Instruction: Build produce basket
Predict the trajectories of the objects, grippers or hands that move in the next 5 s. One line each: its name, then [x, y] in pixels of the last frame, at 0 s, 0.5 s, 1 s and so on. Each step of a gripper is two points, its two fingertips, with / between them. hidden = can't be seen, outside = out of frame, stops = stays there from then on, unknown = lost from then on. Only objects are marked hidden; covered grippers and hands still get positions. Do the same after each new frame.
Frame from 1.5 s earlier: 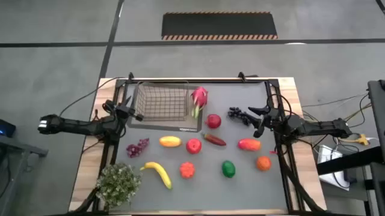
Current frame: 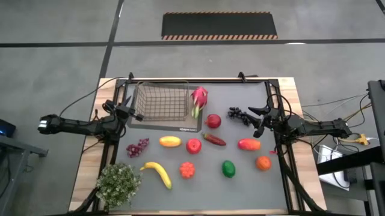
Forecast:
robot's left gripper: [133, 98]/[135, 99] [133, 98]/[135, 99] [133, 98]/[135, 99] [142, 102]/[144, 102] [142, 100]/[143, 100] [145, 98]/[145, 99] [167, 103]/[168, 104] [180, 134]/[181, 136] [172, 142]/[173, 151] [174, 137]/[173, 149] [170, 139]/[170, 148]
robot's right gripper: [243, 116]/[246, 111] [243, 116]/[246, 111] [243, 116]/[246, 111] [243, 116]/[246, 110] [244, 115]/[247, 109] [245, 113]/[247, 108] [250, 111]/[253, 105] [254, 113]/[256, 106] stops

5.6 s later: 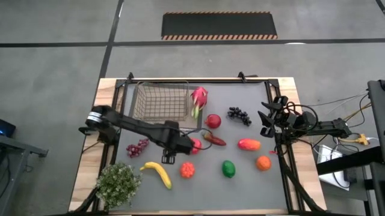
yellow mango: hidden hidden [152, 98] [153, 97] [155, 98] [159, 105] [162, 107] stops
robot's left gripper: [173, 138]/[172, 146] [167, 93]/[168, 100] [152, 95]/[155, 101] [154, 91]/[157, 97] [154, 90]/[158, 99] [167, 91]/[171, 101] [186, 111]/[188, 124] [181, 107]/[184, 120] [180, 109]/[183, 121] [179, 107]/[183, 120] [174, 105]/[178, 118]
robot's right gripper: [253, 113]/[255, 106] [253, 113]/[255, 106] [253, 113]/[256, 106] [253, 113]/[256, 106] [252, 113]/[255, 106] [250, 115]/[252, 108] [247, 116]/[249, 110] [244, 112]/[246, 105] [231, 107]/[234, 100] [226, 110]/[230, 102] [224, 115]/[230, 105]

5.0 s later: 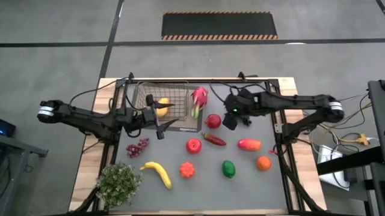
red pomegranate: [213, 121] [213, 121] [213, 121] [212, 121] [212, 121] [208, 120] [197, 118] [194, 116] [194, 117] [194, 118] [189, 110]
robot's left gripper: [174, 105]/[178, 118] [174, 106]/[178, 118] [174, 106]/[178, 118] [174, 105]/[178, 118] [174, 105]/[178, 118] [175, 106]/[178, 119] [182, 110]/[184, 123] [195, 108]/[199, 119] [197, 111]/[197, 114] [197, 114]/[197, 114] [194, 105]/[194, 105]
robot's right gripper: [224, 115]/[230, 105] [218, 123]/[218, 111] [215, 126]/[214, 114] [213, 127]/[212, 115] [213, 125]/[212, 116] [208, 124]/[207, 115] [200, 119]/[200, 108] [198, 121]/[198, 109] [198, 121]/[198, 109] [198, 122]/[198, 108] [203, 115]/[205, 100]

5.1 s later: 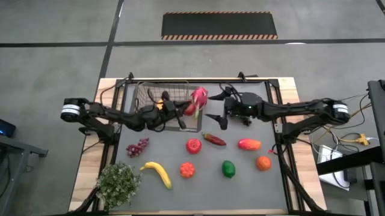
red pomegranate: [188, 108] [174, 94] [174, 95] [174, 95] [175, 97] stops
robot's left gripper: [190, 100]/[190, 100] [177, 87]/[177, 87] [177, 87]/[177, 87] [176, 88]/[177, 88] [175, 88]/[178, 89] [176, 84]/[178, 85] [173, 80]/[175, 81] stops
robot's right gripper: [207, 113]/[209, 99] [213, 116]/[215, 101] [212, 117]/[214, 103] [212, 117]/[214, 103] [212, 117]/[214, 103] [212, 117]/[216, 106] [213, 117]/[219, 108] [213, 117]/[219, 108] [213, 120]/[218, 111] [213, 122]/[218, 114] [212, 129]/[217, 120]

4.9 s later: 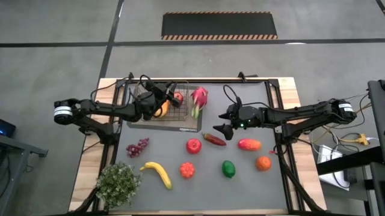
reddish-brown bamboo shoot: [214, 140] [214, 140] [214, 140] [214, 139] [214, 134] [213, 127] [212, 124] [212, 124] [212, 124] [211, 122] [207, 119]
robot's left gripper: [174, 81]/[176, 83] [174, 82]/[177, 84] [175, 84]/[178, 86] [178, 88]/[180, 90] [183, 91]/[184, 94] [189, 101]/[190, 104] [191, 113]/[192, 120] [200, 113]/[200, 124] [206, 113]/[207, 123] [206, 115]/[207, 120] [205, 114]/[206, 119]
robot's right gripper: [213, 127]/[218, 118] [213, 141]/[216, 128] [213, 145]/[214, 133] [214, 143]/[214, 137] [214, 135]/[214, 132] [209, 128]/[210, 125] [209, 126]/[210, 123] [209, 126]/[210, 123] [209, 126]/[210, 123] [209, 127]/[210, 122] [209, 127]/[212, 115]

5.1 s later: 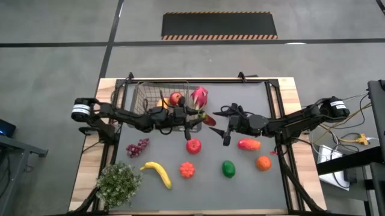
reddish-brown bamboo shoot: [207, 119] [173, 93] [154, 91] hidden hidden hidden hidden [155, 102] hidden hidden hidden
robot's left gripper: [204, 111]/[205, 116] [173, 86]/[176, 89] [155, 83]/[160, 85] [151, 87]/[155, 88] [149, 87]/[154, 88] [146, 86]/[153, 87] [143, 82]/[150, 83] [153, 85]/[160, 88] [172, 92]/[177, 98] [177, 97]/[181, 103] [177, 96]/[181, 103]
robot's right gripper: [210, 126]/[213, 113] [211, 122]/[215, 110] [211, 123]/[215, 110] [211, 123]/[215, 110] [211, 123]/[215, 110] [211, 123]/[215, 110] [211, 123]/[215, 110] [211, 123]/[215, 111] [211, 121]/[216, 109] [211, 114]/[217, 104] [214, 109]/[216, 96]

